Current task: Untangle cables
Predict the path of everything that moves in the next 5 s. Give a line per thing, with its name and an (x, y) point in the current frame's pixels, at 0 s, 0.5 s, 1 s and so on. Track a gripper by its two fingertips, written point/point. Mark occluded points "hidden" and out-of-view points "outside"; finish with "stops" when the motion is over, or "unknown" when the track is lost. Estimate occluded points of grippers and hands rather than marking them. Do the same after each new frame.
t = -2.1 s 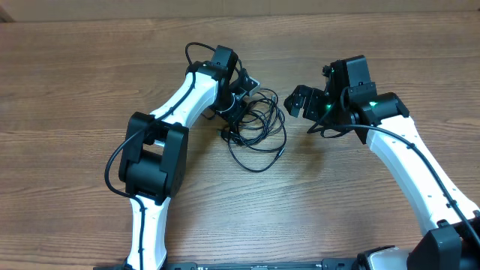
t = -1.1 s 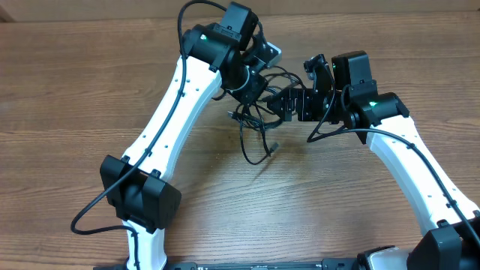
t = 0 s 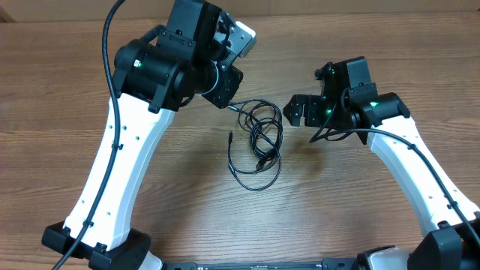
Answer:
tangled black cables: (258, 140) (258, 140) (258, 140) (258, 140) (258, 140) (258, 140) (254, 140) (261, 123) (275, 94) (274, 90) (271, 88)
robot's left gripper: (230, 79)/(232, 81) (184, 64)/(211, 71) (182, 67)/(212, 73) (177, 63)/(218, 70) (176, 65)/(217, 72) (172, 65)/(213, 71) (173, 66)/(213, 72) (193, 75)/(227, 87) (231, 80)/(256, 92) (242, 76)/(272, 73) (232, 83)/(266, 66)
robot's right gripper: (287, 113)/(320, 115) (256, 118)/(287, 115) (256, 134)/(288, 129) (253, 141)/(283, 133) (239, 151)/(266, 139) (248, 152)/(267, 145) (258, 148)/(258, 148) (259, 117)/(259, 117) (276, 98)/(276, 98) (275, 97)/(275, 97) (273, 94)/(273, 94)

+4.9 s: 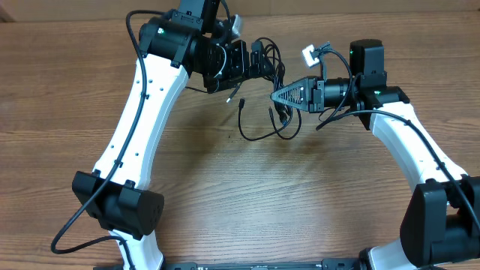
tangled black cables: (273, 89) (267, 86) (260, 89) (253, 91) (247, 92) (240, 93) (231, 95) (222, 96) (213, 97) (232, 89) (223, 81)
robot's left gripper: (237, 83)/(271, 69) (234, 78)/(267, 56) (242, 71)/(253, 64) (243, 68)/(248, 65) (248, 64)/(248, 64) (248, 68)/(248, 68) (249, 69)/(249, 69) (245, 78)/(245, 78) (226, 79)/(226, 79) (240, 74)/(241, 74) (208, 56)/(208, 56)
robot's right gripper: (273, 96)/(273, 96) (267, 96)/(267, 96) (261, 100)/(261, 100) (260, 101)/(260, 101) (256, 105)/(256, 103) (254, 102)/(261, 97) (254, 91)/(266, 93) (256, 91)/(271, 98) (264, 91)/(280, 99) (269, 99)/(287, 104) (266, 109)/(277, 101)

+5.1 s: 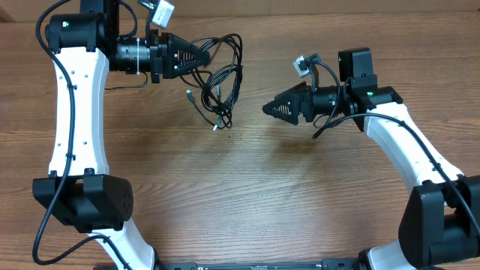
tangled black cables: (220, 79) (234, 81) (249, 84) (257, 82) (256, 72) (259, 58) (263, 52) (267, 51) (264, 53) (260, 55) (257, 57)
robot's left gripper: (208, 55)/(208, 55) (216, 52)/(216, 52) (249, 62)/(249, 63) (241, 59)/(246, 71) (219, 60)/(236, 77) (221, 53)/(241, 62) (233, 60)/(259, 47) (255, 58)/(256, 58) (251, 55)/(251, 55) (232, 50)/(232, 49) (244, 61)/(244, 61)
robot's right gripper: (266, 109)/(275, 99) (267, 106)/(264, 83) (269, 104)/(265, 90) (266, 96)/(266, 96) (268, 83)/(268, 83) (270, 66)/(270, 66) (271, 62)/(271, 62) (271, 61)/(271, 61) (272, 61)/(274, 61) (287, 65)/(286, 59) (289, 71)/(286, 57)

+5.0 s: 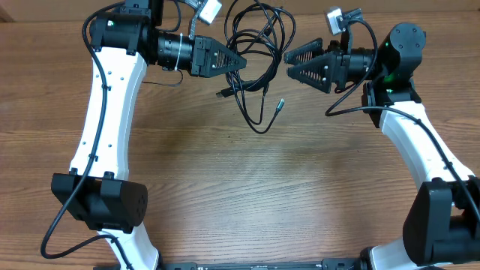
tangled black cables: (257, 57) (260, 57) (262, 57) (262, 58) (257, 61) (256, 66) (247, 70) (242, 69) (246, 62) (251, 54) (256, 55)
robot's left gripper: (244, 61)/(244, 61) (244, 63)/(244, 63) (251, 61)/(252, 61) (247, 64)/(248, 64) (242, 68)/(242, 68) (239, 77)/(239, 77) (236, 82)/(237, 82) (226, 81)/(227, 81) (235, 64)/(235, 64) (237, 60)/(237, 60) (241, 63)/(241, 63)
robot's right gripper: (289, 71)/(286, 57) (283, 75)/(279, 64) (280, 64)/(280, 63) (279, 63)/(279, 63) (279, 64)/(279, 64) (279, 64)/(279, 64) (290, 60)/(290, 60) (311, 49)/(311, 49) (307, 59)/(305, 57) (276, 72)/(274, 68) (274, 72)/(272, 67)

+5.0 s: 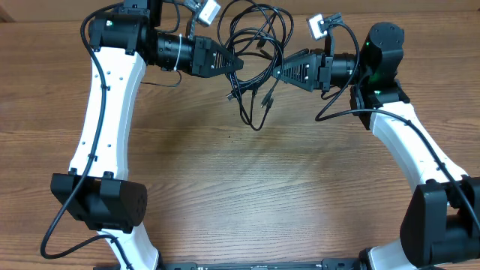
tangled black cables: (256, 55) (254, 56) (253, 53) (252, 51) (253, 52) (255, 53) (257, 54) (267, 58) (262, 56) (251, 52) (251, 51)
robot's left gripper: (241, 63)/(241, 63) (242, 64)/(242, 64) (239, 66)/(239, 66) (239, 59)/(239, 59) (246, 58)/(246, 58) (245, 56)/(245, 56) (243, 57)/(243, 57) (254, 65)/(254, 65) (245, 61)/(245, 61) (235, 57)/(235, 57) (237, 56)/(237, 56)
robot's right gripper: (274, 72)/(272, 67) (273, 69)/(273, 69) (296, 54)/(296, 54) (307, 51)/(308, 51) (275, 67)/(275, 66) (275, 72)/(275, 70) (276, 73)/(275, 71) (277, 70)/(277, 69) (276, 70)/(276, 69) (279, 68)/(279, 68) (279, 68)/(279, 63)

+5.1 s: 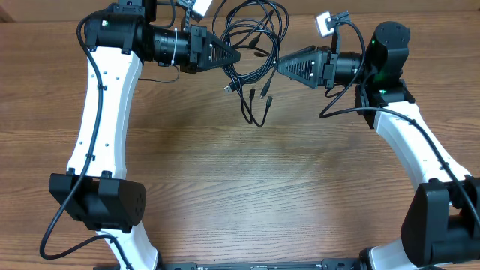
tangled black cables: (252, 51) (255, 52) (262, 53) (263, 50) (261, 48) (259, 45) (259, 43) (261, 45) (264, 48) (268, 50) (268, 50)
robot's left gripper: (238, 56)/(238, 55) (243, 58)/(243, 58) (246, 58)/(246, 58) (246, 55)/(246, 55) (244, 53)/(244, 53) (243, 52)/(243, 52) (243, 48)/(243, 48) (249, 52)/(249, 52) (249, 53)/(249, 52) (254, 55)/(254, 55) (250, 53)/(250, 53)
robot's right gripper: (279, 67)/(279, 61) (281, 61)/(281, 57) (281, 62)/(281, 57) (281, 62)/(281, 57) (281, 63)/(281, 59) (281, 64)/(281, 59) (281, 65)/(281, 61) (282, 62)/(282, 61) (287, 60)/(287, 59) stops

